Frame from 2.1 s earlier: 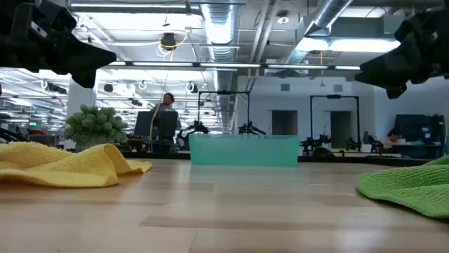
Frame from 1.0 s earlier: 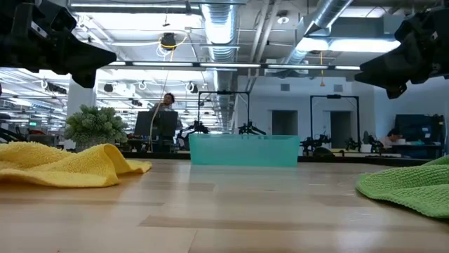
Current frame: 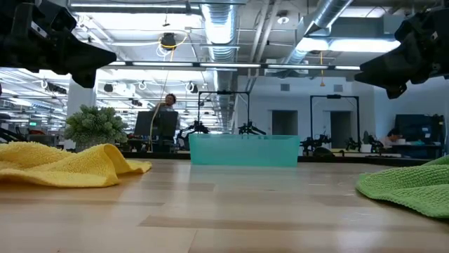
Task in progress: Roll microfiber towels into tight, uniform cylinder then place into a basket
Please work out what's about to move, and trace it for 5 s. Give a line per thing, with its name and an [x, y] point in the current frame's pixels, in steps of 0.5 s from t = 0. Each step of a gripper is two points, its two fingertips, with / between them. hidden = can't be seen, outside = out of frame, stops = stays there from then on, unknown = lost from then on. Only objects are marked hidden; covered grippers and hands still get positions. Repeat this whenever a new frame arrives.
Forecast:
robot's left gripper: [115, 57]/[115, 57] [115, 57]/[115, 57] [115, 57]/[115, 57] [115, 57]/[115, 57] [115, 57]/[115, 57] [115, 57]/[115, 57] [115, 57]/[115, 57] [112, 57]/[111, 55] [116, 62]/[107, 50] [111, 2]/outside [96, 57]/[88, 45]

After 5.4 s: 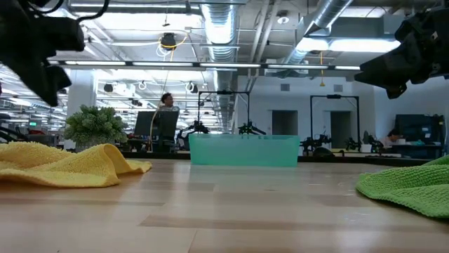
yellow microfiber towel: [62, 165] [62, 165] [67, 166] [96, 171] [123, 173] [125, 173] stops
robot's left gripper: [55, 104]/[43, 92] [62, 128]/[50, 119] [86, 164]/[78, 165] [141, 168]/[138, 170] [184, 166]/[185, 167] [140, 96]/[137, 94] [104, 99]/[104, 92] [91, 121]/[93, 115] [85, 139]/[90, 135] [74, 159]/[85, 157] [77, 166]/[88, 166]

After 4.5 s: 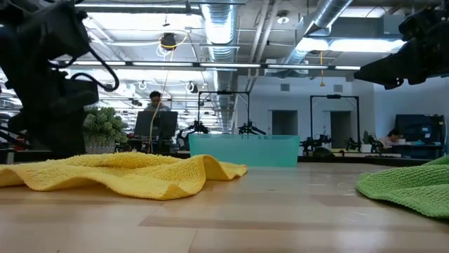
robot's left gripper: [74, 159]/[85, 157] [77, 166]/[88, 166] [86, 166]/[95, 164] [90, 165]/[94, 165] [93, 163]/[93, 163] [119, 139]/[119, 139] [124, 135]/[124, 135] [124, 133]/[125, 133] [126, 134]/[126, 134] [126, 125]/[126, 125] [126, 124]/[126, 124]
robot's right gripper: [359, 70]/[352, 75] [359, 70]/[352, 76] [359, 67]/[353, 78] [358, 65]/[354, 79] [358, 63]/[354, 80] [349, 43]/[344, 61] [333, 43]/[328, 61] [309, 53]/[307, 71] [280, 39]/[278, 57] [283, 14]/[278, 32] [256, 85]/[258, 95]

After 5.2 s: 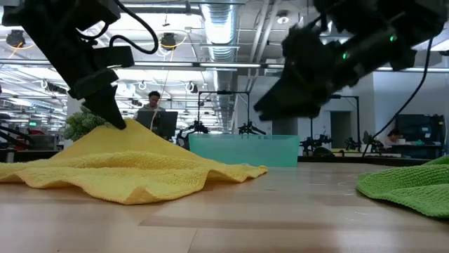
yellow microfiber towel: [126, 167] [126, 167] [126, 167] [125, 166] [123, 165] [123, 164] [134, 160] [145, 138] [144, 109] [145, 86] [181, 88]
robot's left gripper: [125, 126]/[125, 126] [125, 126]/[125, 126] [125, 126]/[125, 126] [126, 125]/[126, 125] [128, 122]/[128, 122] [128, 122]/[128, 122] [131, 117]/[131, 117] [136, 68]/[136, 68] [115, 3]/[115, 2] outside outside
robot's right gripper: [253, 109]/[258, 119] [254, 150]/[262, 154] [244, 165]/[253, 167] [244, 170]/[253, 171] [249, 175]/[254, 176] [253, 178]/[255, 178] [264, 162]/[264, 162] [262, 95]/[262, 95] outside outside outside

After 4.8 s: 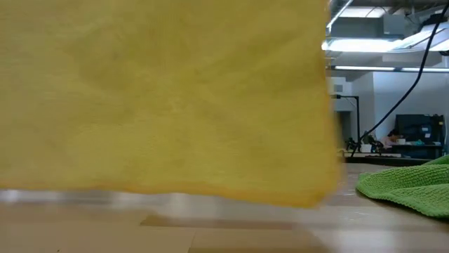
yellow microfiber towel: [163, 81] [195, 98] [173, 111] [166, 131] [161, 142] [153, 149] [144, 156] [135, 162] [128, 168] [125, 170] [125, 171]
robot's left gripper: outside outside [75, 20]/[75, 20] [99, 67]/[99, 67] [101, 89]/[101, 89] [102, 105]/[102, 105] [77, 121]/[77, 121] [42, 137]/[42, 137] [18, 149]/[17, 149] [20, 151]/[7, 157] [21, 151]/[5, 158]
robot's right gripper: outside outside [277, 28]/[277, 29] [266, 74]/[266, 74] [255, 98]/[255, 98] [247, 112]/[247, 112] [239, 116]/[239, 116] [239, 148]/[239, 148] [240, 162]/[240, 160] [236, 164]/[236, 155] [234, 166]/[234, 154]

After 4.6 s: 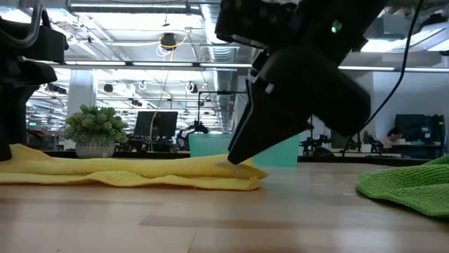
robot's left gripper: [21, 151]/[6, 158] [21, 151]/[5, 158] [21, 151]/[5, 158] [20, 152]/[9, 156] [25, 148]/[25, 148] [10, 129]/[10, 129] outside outside outside [56, 128]/[46, 135] [24, 154]/[1, 162]
robot's right gripper: [232, 161]/[232, 150] [233, 166]/[233, 154] [236, 176]/[236, 169] [236, 176]/[236, 174] [238, 163]/[238, 163] [229, 138]/[229, 138] [236, 148]/[236, 147] [235, 150]/[234, 144] [243, 142]/[240, 136] [209, 133]/[212, 130] [213, 158]/[216, 154]

